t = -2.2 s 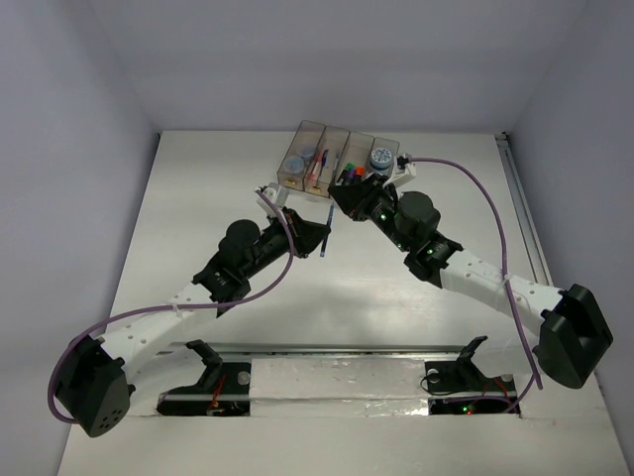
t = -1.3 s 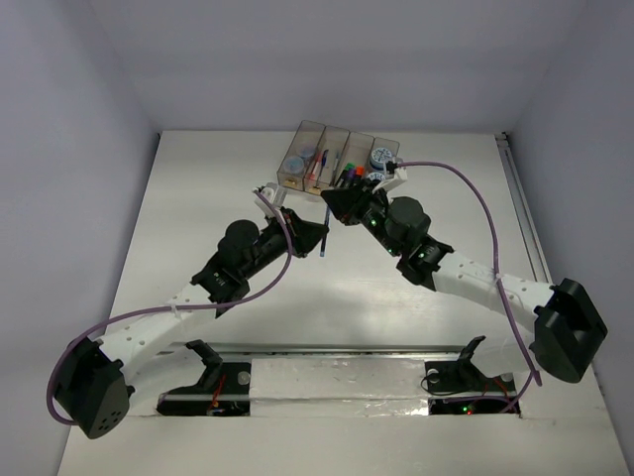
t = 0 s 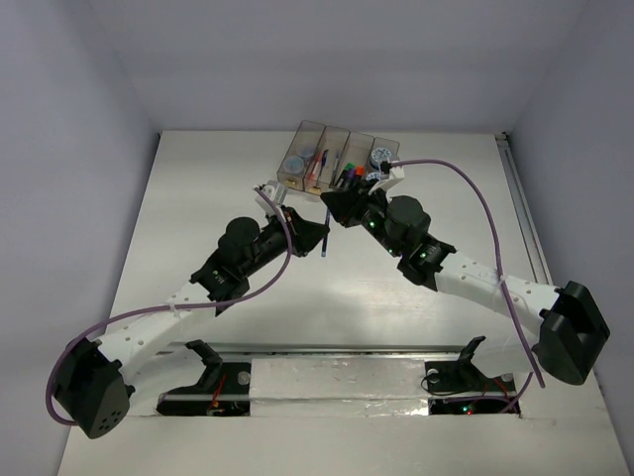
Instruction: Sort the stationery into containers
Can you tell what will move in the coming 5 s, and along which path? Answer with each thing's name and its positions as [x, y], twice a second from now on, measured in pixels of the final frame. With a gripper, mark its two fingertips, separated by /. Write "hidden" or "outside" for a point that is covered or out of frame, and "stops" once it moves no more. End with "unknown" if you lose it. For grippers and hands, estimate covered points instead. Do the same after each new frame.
blue pen: [326, 231] [326, 232] [324, 233] [323, 233] [318, 228] [313, 216] [313, 211] [308, 219] [302, 229] [305, 235] [306, 237]
clear pen cap: [328, 202] [328, 203] [328, 204] [327, 206] [326, 208] hidden [320, 219] stops
robot's left gripper: [325, 225]/[327, 226] [324, 227]/[326, 227] [323, 226]/[325, 227] [323, 226]/[325, 227] [320, 227]/[322, 227] [312, 211]/[314, 211] [314, 208]/[316, 208] [301, 210]/[303, 211] [302, 225]/[304, 226] [305, 231]/[306, 232] [305, 233]/[307, 234]
robot's right gripper: [321, 195]/[324, 194] [320, 197]/[323, 196] [321, 198]/[324, 198] [321, 199]/[324, 199] [317, 202]/[323, 202] [308, 207]/[335, 205] [349, 201]/[351, 201] [347, 230]/[349, 230] [343, 225]/[348, 234] [331, 212]/[330, 223] [323, 205]/[322, 216]

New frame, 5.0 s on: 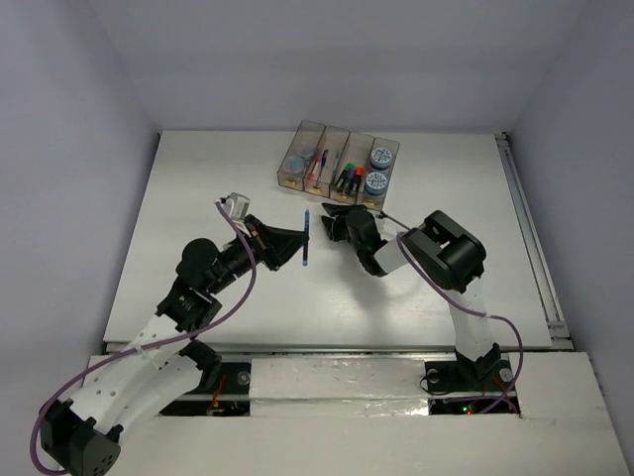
blue pen: [306, 237] [306, 237] [306, 237] [303, 236] [299, 236] [292, 235] [292, 235] [303, 240] [292, 231] [290, 226] [293, 233]
clear pen cap: [320, 217] hidden hidden hidden hidden hidden hidden [302, 189] [200, 197] [176, 193] [175, 192]
robot's left gripper: [305, 233]/[307, 234] [306, 235]/[307, 236] [305, 233]/[307, 234] [303, 233]/[305, 234] [299, 232]/[301, 233] [291, 231]/[293, 232] [290, 231]/[292, 232] [302, 236]/[304, 237] [292, 231]/[294, 232] [289, 221]/[291, 222] [277, 210]/[280, 209]
robot's right gripper: [323, 205]/[322, 216] [306, 216]/[311, 222] [304, 223]/[316, 226] [301, 227]/[313, 228] [304, 228]/[309, 228] [305, 226]/[307, 226] [320, 234]/[321, 234] [333, 172]/[333, 172] [322, 182]/[322, 182] [322, 206]/[322, 206] [326, 209]/[326, 209]

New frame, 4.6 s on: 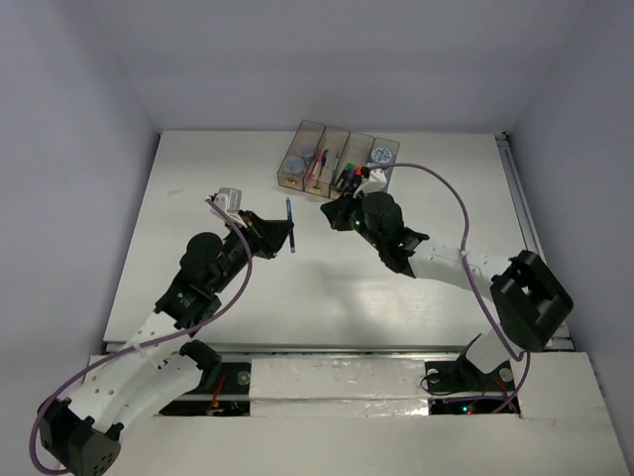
blue pen: [290, 225] [293, 234] [297, 249] [299, 258] stops
robot's left gripper: [289, 221]/[291, 221] [278, 210]/[280, 210] [297, 263]/[299, 263] [284, 251]/[302, 247] [208, 184]/[216, 176] [169, 198]/[177, 185] [169, 191]/[175, 181] [171, 193]/[175, 187] [176, 188]/[178, 186] [318, 169]/[321, 169] [355, 226]/[358, 226]
robot's right gripper: [323, 205]/[323, 205] [327, 209]/[327, 209] [341, 224]/[341, 224] [354, 223]/[354, 223] [375, 235]/[375, 235] [367, 245]/[367, 245] [364, 250]/[364, 250] [366, 246]/[366, 246] [370, 244]/[370, 244] [390, 237]/[390, 237] [407, 239]/[407, 239]

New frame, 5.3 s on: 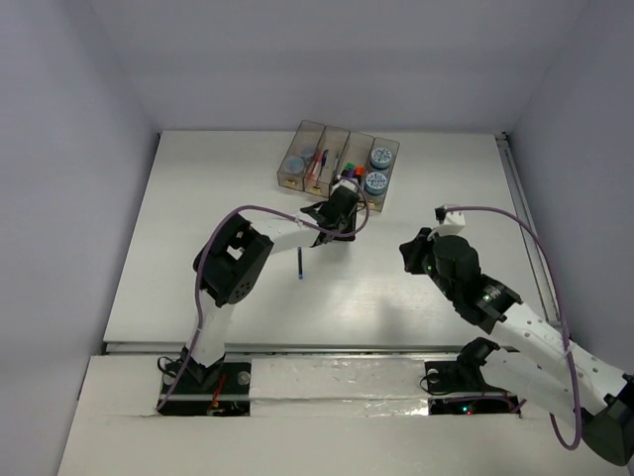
blue pen: [300, 259] [300, 259] [300, 259] [299, 260] [294, 269] [300, 269] [305, 267] [316, 257] stops
clear pen cap: hidden [346, 238] [346, 238] [346, 238] [346, 238] hidden hidden [337, 201] [331, 204] [320, 216] [322, 217]
robot's left gripper: [343, 233]/[351, 234] [321, 223]/[332, 223] [290, 255]/[303, 254] [298, 250]/[301, 250] [294, 260]/[297, 260] [301, 259]/[304, 259] [306, 258]/[309, 258] [317, 245]/[320, 246] stops
robot's right gripper: [401, 244]/[401, 244] [397, 247]/[397, 247] [388, 245]/[388, 245] [369, 235]/[379, 235] [346, 233]/[361, 233] [340, 231]/[351, 232] [348, 232]/[348, 232] [339, 189]/[339, 189] [333, 196]/[333, 196] [320, 208]/[320, 208] [322, 209]/[323, 209]

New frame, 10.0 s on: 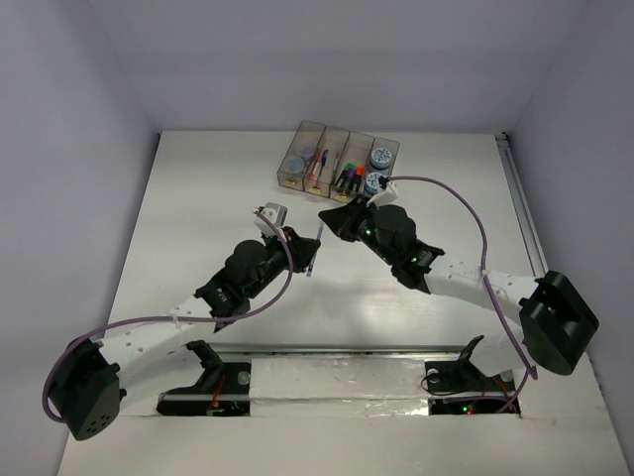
blue pen: [314, 251] [314, 251] [318, 248] [316, 248] [316, 245] [317, 232] [320, 220] [326, 167] hidden hidden hidden
clear pen cap: [321, 221] [324, 222] [326, 222] [323, 221] [322, 219] [322, 206] [325, 195] [329, 146] hidden hidden hidden
robot's left gripper: [315, 239]/[318, 240] [314, 239]/[317, 239] [317, 236]/[320, 237] [315, 237]/[318, 237] [315, 235]/[318, 236] [314, 220]/[317, 221] [319, 213]/[323, 214] [324, 161]/[327, 162] [333, 142]/[336, 143] [327, 156]/[333, 157] [318, 163]/[334, 165]
robot's right gripper: [320, 214]/[320, 214] [323, 216]/[323, 216] [326, 216]/[326, 216] [322, 216]/[322, 216] [321, 214]/[322, 214] [312, 211]/[328, 215] [331, 192]/[349, 198] [398, 202]/[398, 202] [402, 218]/[402, 218] [405, 215]/[405, 215] [415, 214]/[415, 214]

